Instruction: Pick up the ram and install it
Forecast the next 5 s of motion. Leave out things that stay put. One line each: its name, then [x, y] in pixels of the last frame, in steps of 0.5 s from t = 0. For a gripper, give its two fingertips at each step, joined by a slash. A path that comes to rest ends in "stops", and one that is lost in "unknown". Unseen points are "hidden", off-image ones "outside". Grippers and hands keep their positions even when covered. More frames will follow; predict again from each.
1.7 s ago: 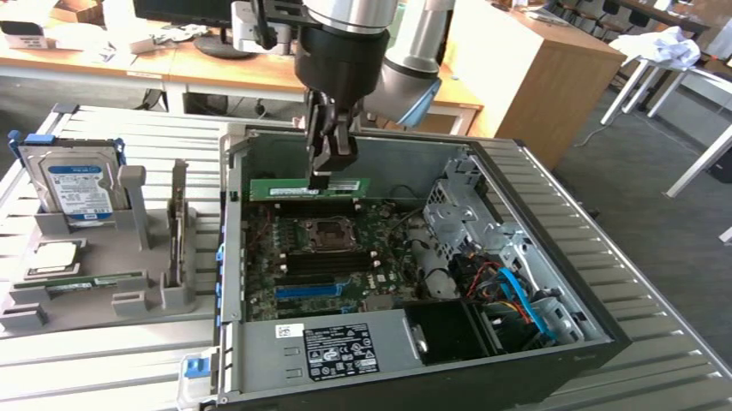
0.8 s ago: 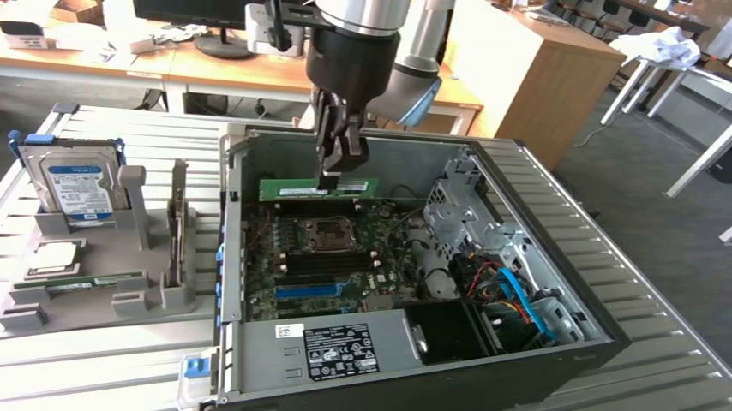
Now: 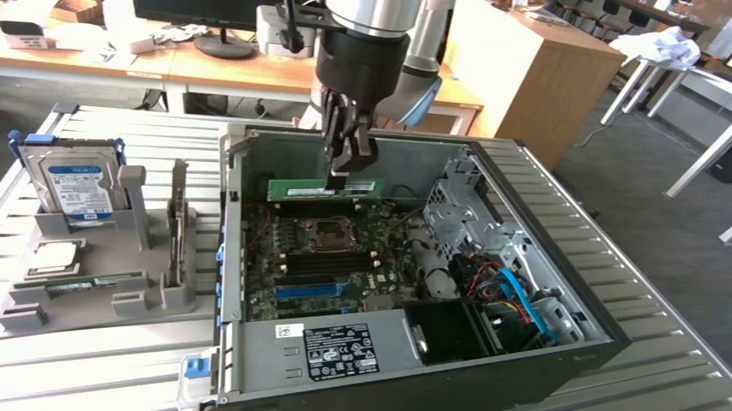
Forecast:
green RAM stick: [326, 190] [331, 190] [335, 190] [340, 190] [344, 190] [349, 190] [354, 191] [359, 191] [365, 191] [370, 191] [375, 191]
black robot gripper: [335, 188]/[335, 185] [340, 189]/[340, 186] [345, 190]/[345, 186] [350, 190]/[350, 186] [354, 190]/[354, 186] [359, 190]/[359, 186] [364, 190]/[364, 186] [369, 190]/[369, 186] [375, 190]/[375, 186] [381, 190]/[380, 186] [387, 190]/[386, 186]

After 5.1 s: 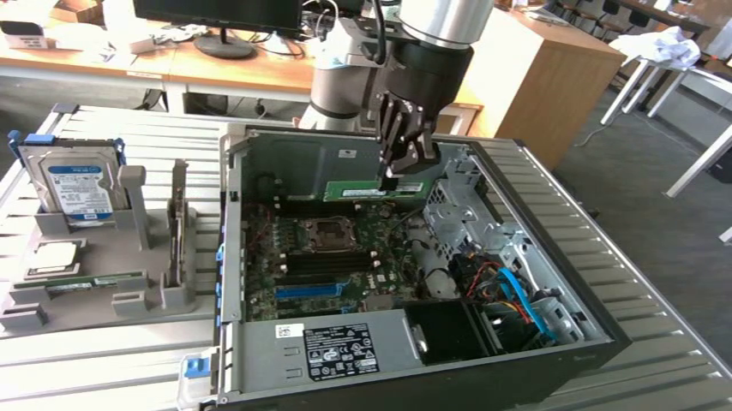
green RAM stick: [376, 191] [382, 191] [387, 191] [392, 191] [397, 191] [402, 191] [406, 191] [408, 191] [405, 186] [403, 183] [402, 181]
black robot gripper: [388, 190]/[387, 186] [393, 190]/[392, 186] [398, 190]/[397, 187] [403, 191]/[402, 187] [408, 191]/[407, 187] [413, 191]/[412, 187] [417, 190]/[416, 187] [419, 190]/[417, 186] [416, 185]/[415, 182] [414, 182]/[413, 178] [413, 180]/[412, 176]

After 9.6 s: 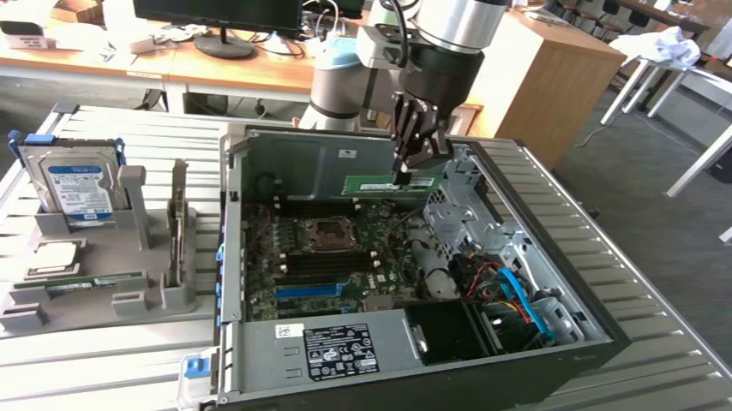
green RAM stick: [391, 185] [390, 185] [389, 186] [388, 187] [387, 187] [385, 188] [383, 188] [380, 189] [378, 189] stops
black robot gripper: [401, 184]/[400, 180] [400, 184]/[399, 181] [400, 185]/[398, 181] [398, 185]/[397, 182] [396, 186]/[395, 183] [395, 187]/[393, 183] [392, 188]/[391, 184] [388, 188]/[387, 185] [385, 188]/[384, 185] stops

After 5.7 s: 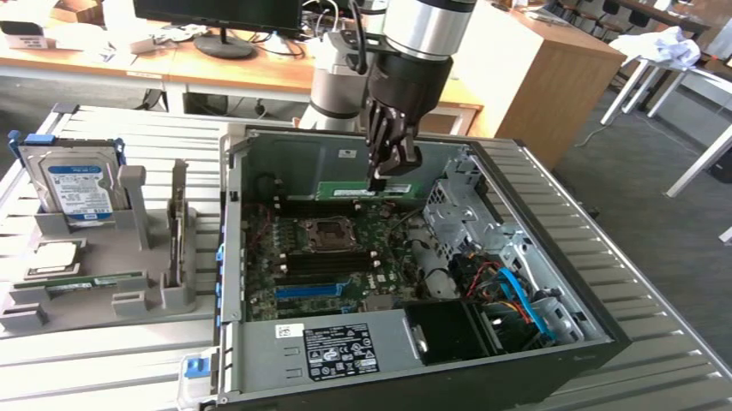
green RAM stick: [368, 191] [366, 192] [363, 192] [361, 192] [359, 193] [356, 193] [353, 194] [351, 194] [348, 195] stops
black robot gripper: [376, 191]/[375, 187] [373, 191]/[372, 187] [371, 192]/[370, 188] [369, 192]/[368, 188] [367, 192]/[366, 189] [364, 193]/[364, 190] [361, 193]/[361, 190] [360, 193]/[359, 190] [357, 194]/[356, 190] stops

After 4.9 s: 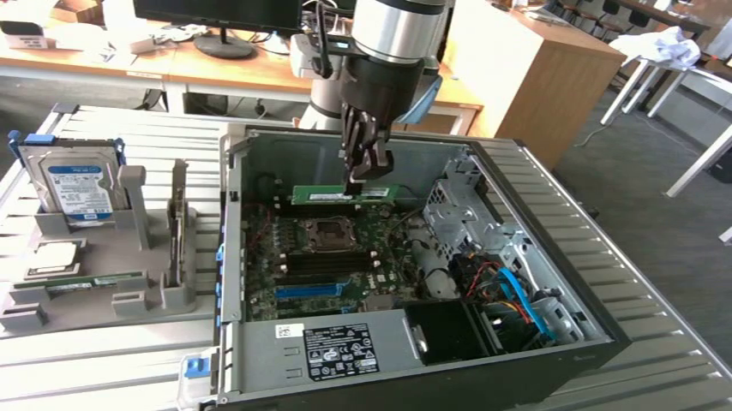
green RAM stick: [344, 195] [343, 196] [341, 196] [339, 196] [338, 197] [336, 197] [334, 197] [331, 198] [330, 200] stops
black robot gripper: [353, 194]/[352, 191] [352, 194]/[351, 191] [350, 195]/[349, 191] [349, 195]/[347, 192] [347, 196]/[346, 192] [345, 196]/[344, 193] [343, 196]/[342, 193] [339, 197]/[339, 194] [338, 199]/[338, 196] [338, 202]/[338, 199] [340, 205]/[339, 202]

